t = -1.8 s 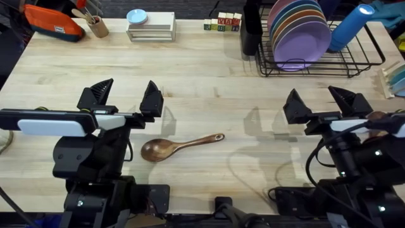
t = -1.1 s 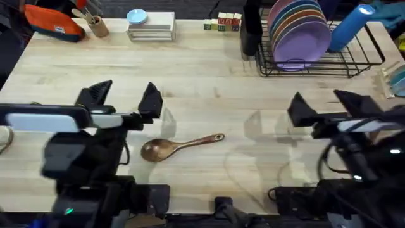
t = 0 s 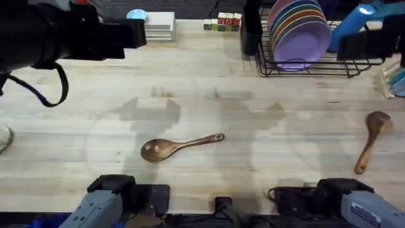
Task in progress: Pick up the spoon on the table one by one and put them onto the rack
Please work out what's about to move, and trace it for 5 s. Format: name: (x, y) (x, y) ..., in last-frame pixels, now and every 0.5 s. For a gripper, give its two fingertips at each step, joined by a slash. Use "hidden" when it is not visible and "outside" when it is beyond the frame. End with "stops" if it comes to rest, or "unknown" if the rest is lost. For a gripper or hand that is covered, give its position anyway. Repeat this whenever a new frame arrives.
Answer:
wooden spoon: (373, 141) (373, 141) (373, 141) (373, 141) (373, 141) (373, 141) (373, 141) (373, 141) (373, 140) (377, 138) (383, 115)
robot's right gripper: (345, 48)/(398, 45) outside outside (386, 109)/outside (388, 123)/outside (384, 121)/outside (365, 129)/(395, 153) (359, 131)/(389, 154) (368, 137)/(379, 145) (377, 141)/(377, 141) (393, 124)/(393, 124)

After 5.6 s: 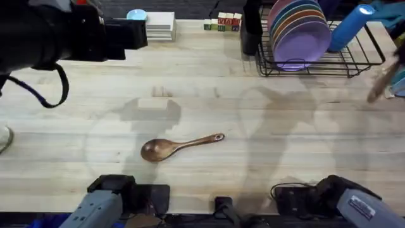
wooden spoon: (392, 71) (339, 5) hidden (258, 1) (256, 3) (255, 9) (254, 14) stops
robot's left gripper: (86, 30)/(133, 31) (86, 30)/(133, 31) (86, 30)/(133, 31) (86, 30)/(133, 32) (86, 30)/(133, 32) (86, 30)/(133, 32) (90, 32)/(135, 34) (90, 32)/(136, 34) (91, 35)/(136, 37) (90, 36)/(135, 38) (89, 38)/(134, 39)
robot's right gripper: outside outside outside outside outside (259, 5)/(259, 5) (254, 7)/(262, 7) (257, 6)/(275, 5) (277, 13)/(313, 11) (269, 36)/(302, 24) (228, 102)/(242, 70)

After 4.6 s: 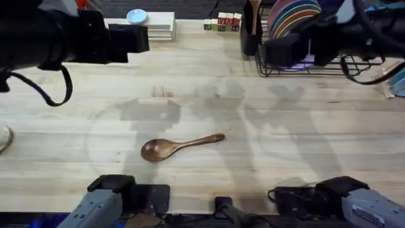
wooden spoon: (179, 146) (179, 146) (179, 146) (179, 146) (179, 146) (179, 146) (179, 146) (179, 144) (179, 141) (183, 130) (193, 82)
robot's left gripper: (90, 36)/(135, 38) (88, 38)/(134, 39) (92, 59)/(136, 61) (95, 71)/(138, 72) (87, 73)/(131, 75) (41, 76)/(91, 68) (10, 66)/(64, 53) stops
robot's right gripper: (261, 43)/(291, 27) (222, 112)/(235, 76) (203, 138)/(210, 101) (189, 149)/(191, 115) (188, 155)/(188, 125) (188, 156)/(188, 126) (183, 152)/(183, 122) (180, 154)/(178, 131) (178, 141)/(178, 140) (181, 132)/(181, 132) (193, 85)/(193, 85)

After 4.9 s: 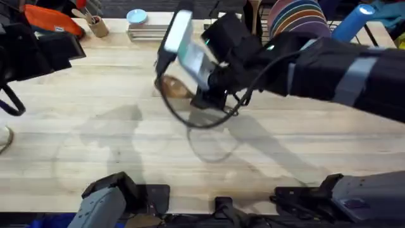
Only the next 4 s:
wooden spoon: (193, 96) (192, 28) (231, 11) (253, 2) (252, 5) (251, 8) (250, 10) (249, 13) (247, 15)
robot's left gripper: (10, 67)/(64, 53) (13, 66)/(66, 53) (19, 60)/(71, 47) (34, 57)/(81, 44) (34, 57)/(82, 44) (35, 57)/(82, 44) (45, 61)/(88, 48) (54, 62)/(95, 49) (53, 61)/(94, 48)
robot's right gripper: (192, 96)/(192, 96) (193, 28)/(193, 28) outside outside outside outside (255, 7)/(255, 7) (253, 13)/(256, 12) (242, 17)/(270, 7)

